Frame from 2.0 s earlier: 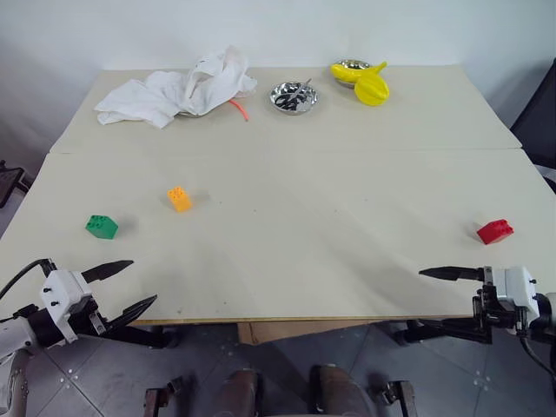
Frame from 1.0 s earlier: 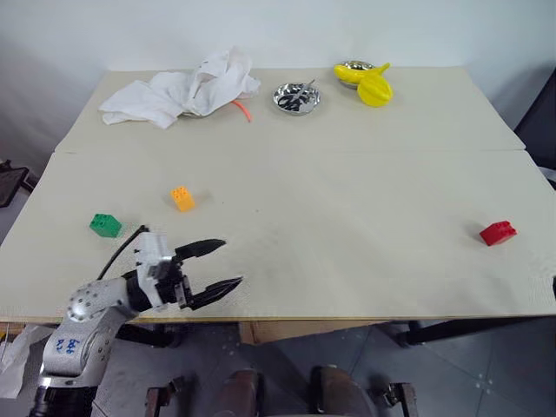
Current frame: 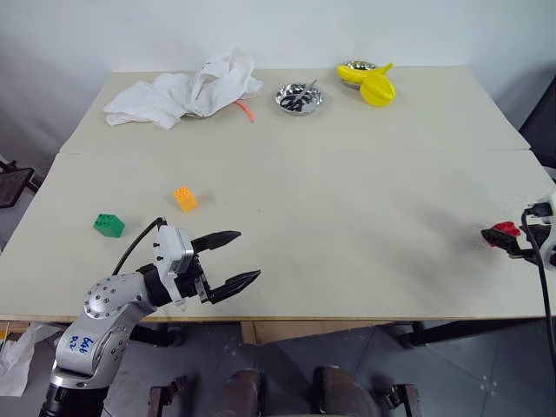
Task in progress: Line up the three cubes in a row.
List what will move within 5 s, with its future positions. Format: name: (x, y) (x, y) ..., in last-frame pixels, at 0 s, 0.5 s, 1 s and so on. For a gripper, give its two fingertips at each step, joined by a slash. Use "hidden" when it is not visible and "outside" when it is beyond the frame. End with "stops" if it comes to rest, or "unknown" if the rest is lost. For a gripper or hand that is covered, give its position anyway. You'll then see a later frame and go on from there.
red toy brick: (502, 234) (492, 232) (373, 223) (353, 241) stops
green toy brick: (103, 227) (103, 227) (103, 227) (103, 227) (103, 227) (103, 227) (103, 227) (103, 227) (103, 227) (101, 229) (222, 224)
left gripper: (242, 233)/(261, 271) (240, 232)/(261, 270) (215, 249)/(232, 286) (195, 257)/(215, 292) (138, 267)/(167, 289) (82, 276)/(120, 287) (50, 270)/(94, 274) (73, 204)/(119, 209) (78, 222)/(118, 223) (92, 225)/(118, 228) (224, 213)/(237, 235)
right gripper: (513, 228)/(480, 231) (492, 222)/(477, 227) (361, 213)/(364, 232) (341, 231)/(347, 248) (366, 224)/(367, 250) (392, 216)/(387, 252) (403, 211)/(393, 252) (393, 209)/(385, 251) (389, 214)/(380, 254) (385, 214)/(377, 255) (408, 218)/(399, 257)

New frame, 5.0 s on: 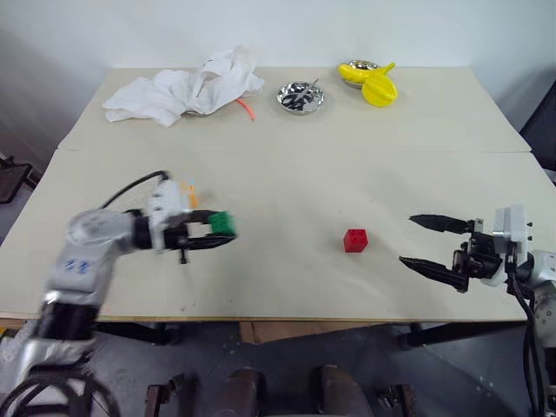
green toy brick: (222, 224) (292, 232) (302, 236) (305, 239) (301, 240) stops
orange toy brick: (181, 199) (181, 199) (181, 199) (181, 199) (181, 199) (181, 199) (181, 199) (181, 199) (179, 198) (195, 197) (247, 234)
left gripper: (224, 213)/(237, 235) (295, 222)/(301, 244) (304, 226)/(309, 247) (308, 229)/(312, 251) (290, 217)/(294, 256) (187, 192)/(203, 227) (86, 258)/(126, 270) (136, 209)/(168, 224) (165, 192)/(190, 209) (191, 196)/(204, 209) (245, 227)/(250, 247)
right gripper: (408, 218)/(399, 257) (425, 229)/(413, 270) (430, 232)/(416, 275) (424, 233)/(410, 275) (418, 232)/(405, 273) (403, 222)/(393, 263) (388, 214)/(379, 253) (388, 214)/(379, 253) (392, 219)/(380, 258) (403, 223)/(392, 263) (424, 234)/(414, 276)

